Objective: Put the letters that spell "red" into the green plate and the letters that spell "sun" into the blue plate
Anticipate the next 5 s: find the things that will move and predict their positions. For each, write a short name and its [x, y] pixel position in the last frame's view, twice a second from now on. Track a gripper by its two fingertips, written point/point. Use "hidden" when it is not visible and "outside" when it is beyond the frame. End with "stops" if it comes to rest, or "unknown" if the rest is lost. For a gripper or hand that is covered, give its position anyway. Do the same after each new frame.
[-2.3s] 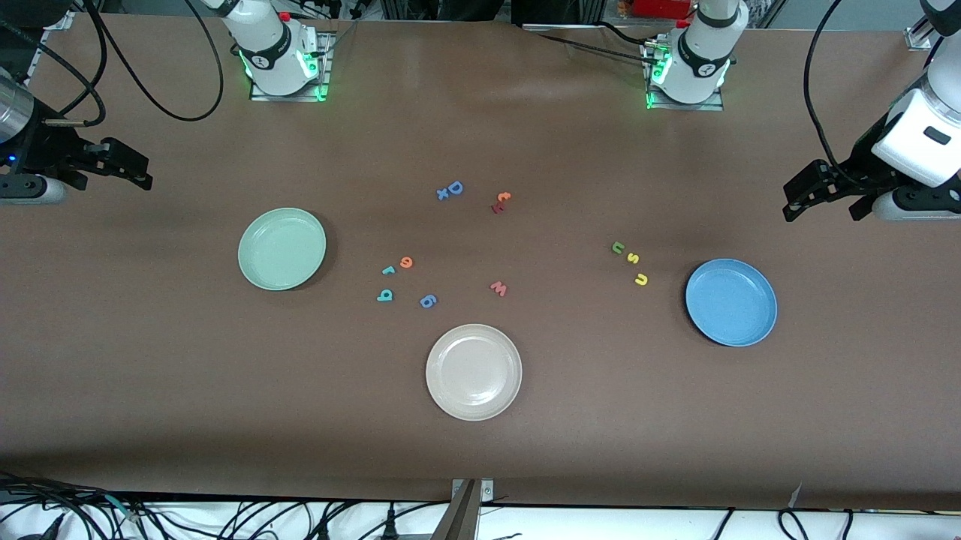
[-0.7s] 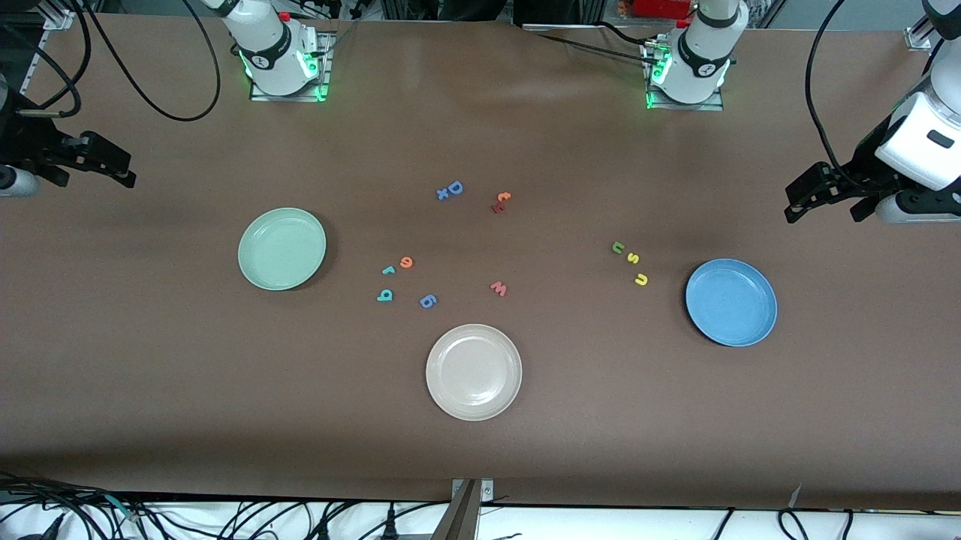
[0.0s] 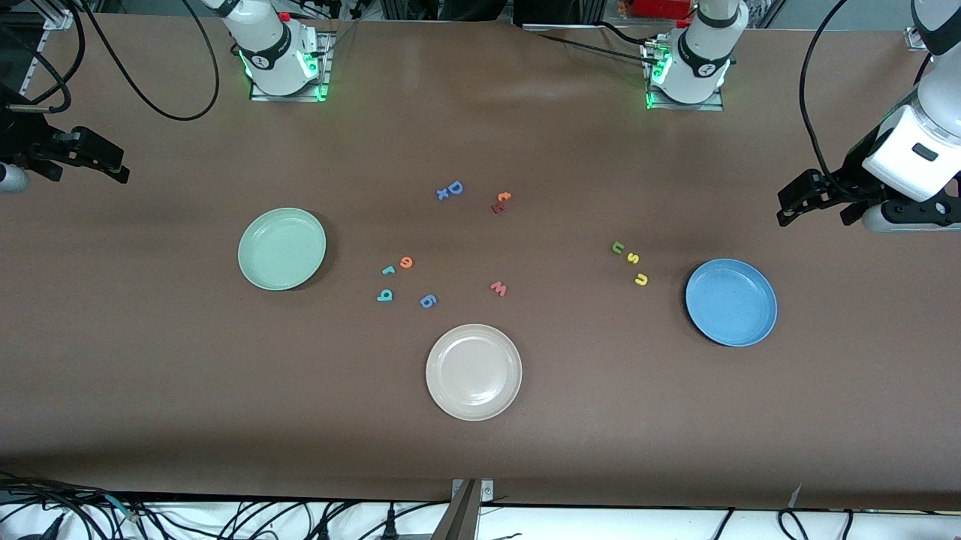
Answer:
robot's left gripper: [781, 219]/[838, 218] [778, 219]/[835, 218] [777, 219]/[835, 219] [777, 219]/[835, 219] [777, 219]/[834, 219] [775, 219]/[832, 218] [770, 220]/[827, 218] [769, 219]/[826, 218] [763, 218]/[820, 217] [749, 223]/[805, 223] [717, 240]/[769, 242]
robot's right gripper: [63, 176]/[124, 178] [65, 174]/[126, 176] [65, 173]/[126, 175] [65, 173]/[126, 175] [65, 172]/[126, 175] [66, 172]/[126, 174] [66, 172]/[126, 174] [66, 172]/[126, 174] [66, 172]/[126, 174] [71, 167]/[132, 169] [122, 177]/[179, 175]

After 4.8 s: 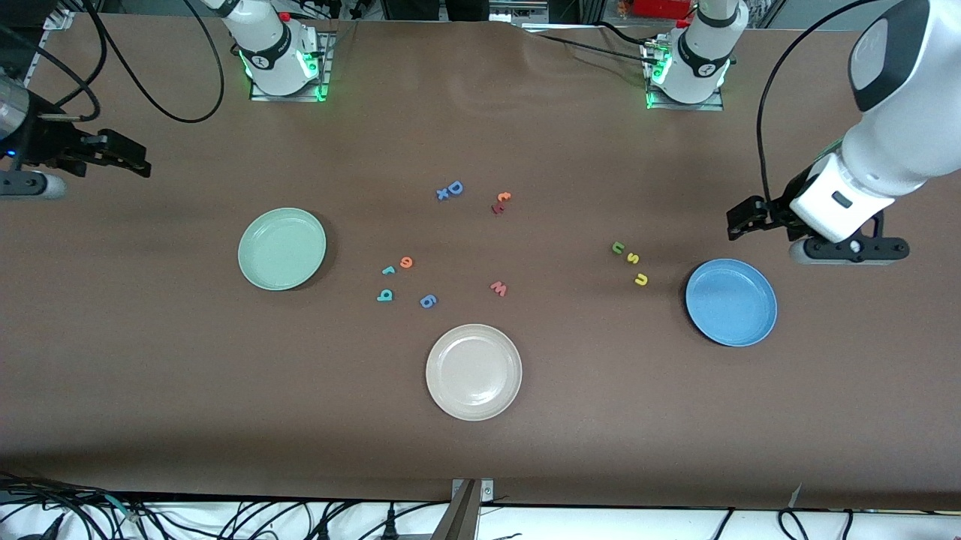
robot's left gripper: [732, 232]/[785, 233] [698, 247]/[747, 250] [698, 252]/[747, 254] [695, 256]/[745, 260] [679, 256]/[728, 269] [672, 261]/[712, 290] [645, 258]/[678, 285] [650, 259]/[684, 282] [637, 266]/[674, 282] [638, 279]/[673, 293] [630, 274]/[664, 287]
robot's right gripper: [89, 172]/[147, 172] [174, 189]/[230, 191] [287, 232]/[334, 243] [334, 257]/[369, 279] [372, 257]/[398, 284] [373, 257]/[398, 283] [376, 261]/[395, 281] [380, 265]/[393, 279] [383, 269]/[391, 276] [385, 270]/[390, 275] [379, 266]/[384, 272]

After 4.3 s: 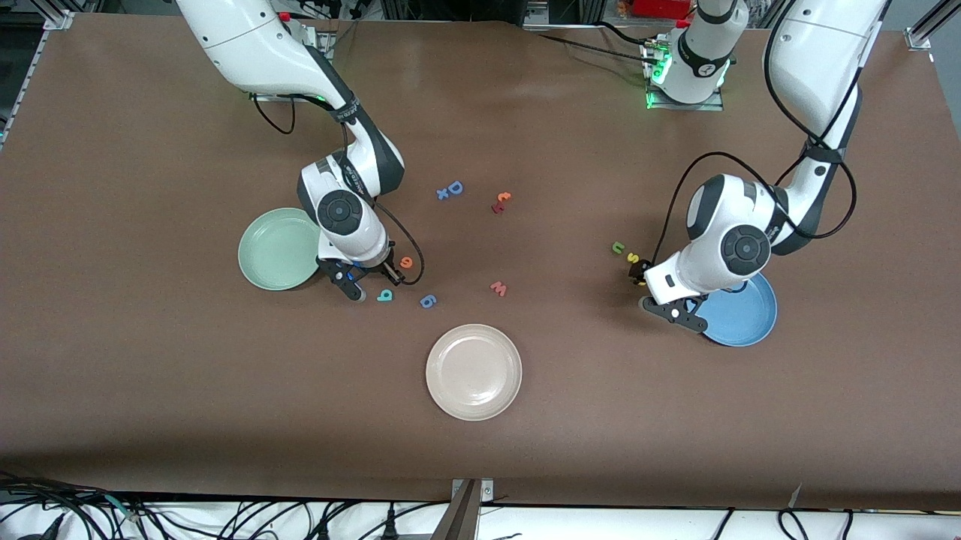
robot's left gripper: [637, 277]/[673, 293] [636, 278]/[670, 291] [622, 267]/[655, 280] [623, 268]/[654, 280] [623, 268]/[652, 279] [628, 271]/[647, 278] [630, 272]/[643, 277] [642, 279]/[653, 283] [676, 288]/[688, 293] [700, 291]/[712, 297] [700, 287]/[727, 300]
robot's right gripper: [385, 270]/[390, 275] [383, 269]/[388, 274] [349, 263]/[355, 268] [292, 262]/[299, 267] [285, 259]/[291, 262] [277, 253]/[299, 266] [315, 247]/[349, 265] [369, 247]/[401, 266] [379, 256]/[409, 274] [392, 255]/[415, 267] [401, 259]/[414, 265]

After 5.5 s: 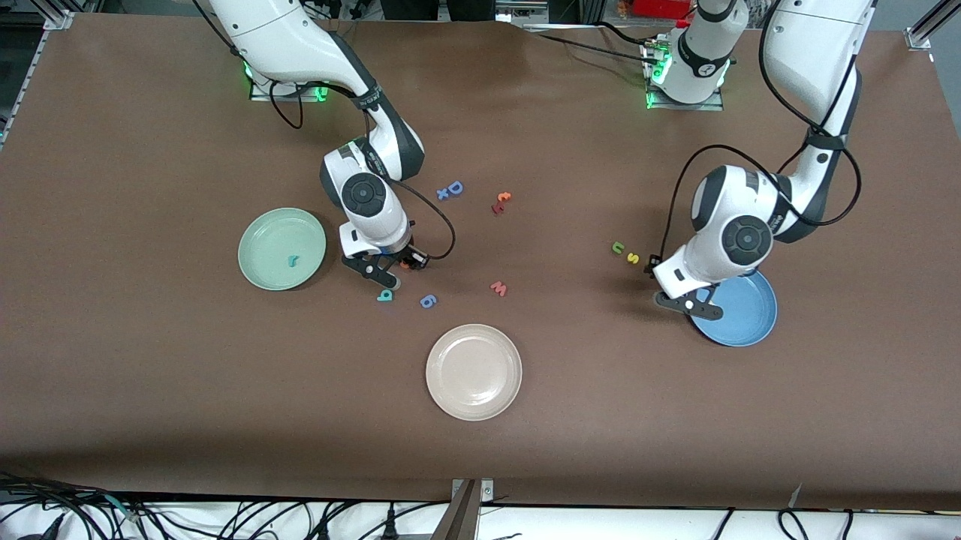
orange letter e: [405, 262] [405, 262] hidden hidden hidden hidden hidden hidden hidden [275, 240] [275, 240]
robot's left gripper: [655, 272]/[685, 281] [645, 263]/[676, 272] [618, 245]/[650, 253] [623, 248]/[652, 255] [623, 249]/[650, 256] [623, 249]/[648, 255] [625, 250]/[647, 255] [624, 250]/[648, 256] [630, 253]/[653, 258] stops
robot's right gripper: [400, 260]/[412, 266] [401, 261]/[411, 266] [394, 265]/[404, 270] [340, 265]/[351, 270] [276, 246]/[288, 249] [262, 233]/[276, 236] [252, 237]/[289, 245] [300, 254]/[338, 265] [344, 277]/[378, 293] [356, 288]/[388, 308] [368, 287]/[396, 305]

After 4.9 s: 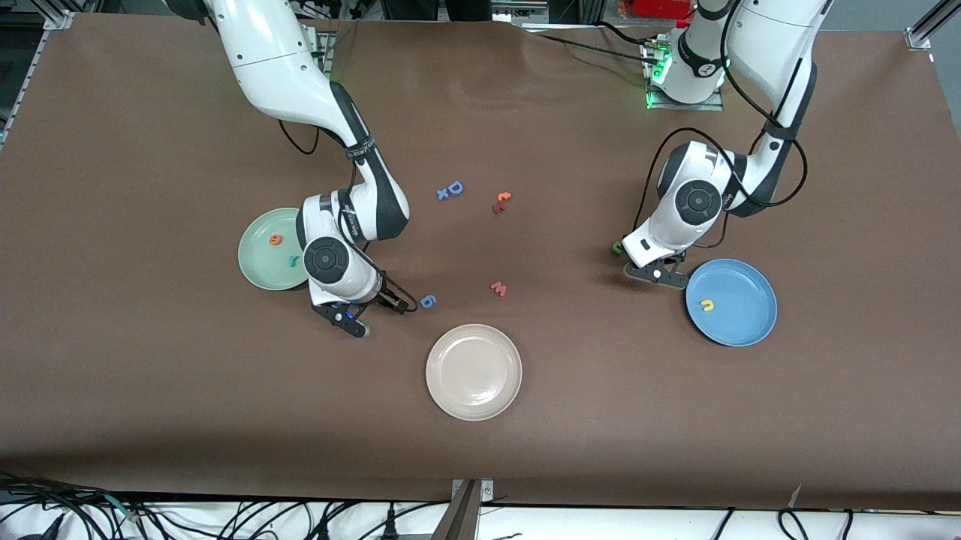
robot's left gripper: [636, 256]/[647, 258] [639, 259]/[649, 262] [687, 275]/[699, 279] [708, 282]/[720, 287] [700, 281]/[730, 294] [653, 267]/[684, 283] [624, 252]/[652, 270] [622, 246]/[646, 263] [612, 240]/[636, 258] [610, 237]/[634, 254] [606, 235]/[629, 251]
robot's right gripper: [366, 287]/[396, 305] [377, 294]/[392, 303] [379, 296]/[390, 302] [371, 292]/[382, 297] [340, 284]/[352, 288] [301, 260]/[314, 263] [280, 242]/[292, 245] [277, 234]/[298, 239] [271, 234]/[307, 240] [248, 232]/[292, 236] [192, 197]/[245, 199]

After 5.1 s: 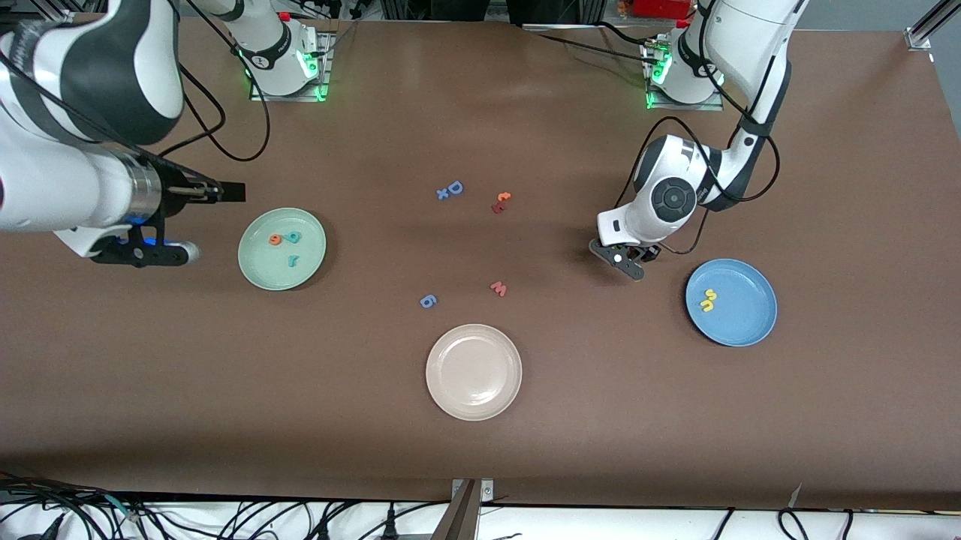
robot's left gripper: [606, 235]/[629, 251] [609, 237]/[628, 251] [610, 239]/[627, 251] [610, 240]/[623, 249] [613, 242]/[622, 248] [647, 257]/[656, 264] [693, 270]/[702, 277] [712, 279]/[727, 289] [718, 285]/[756, 307] [755, 259]/[804, 278] [760, 220]/[811, 228]
robot's right gripper: [186, 190]/[240, 192] [162, 180]/[220, 181] [155, 185]/[211, 180] [115, 170]/[173, 168] [101, 176]/[160, 176] [98, 177]/[157, 178] [96, 179]/[154, 180] [100, 179]/[158, 179] stops

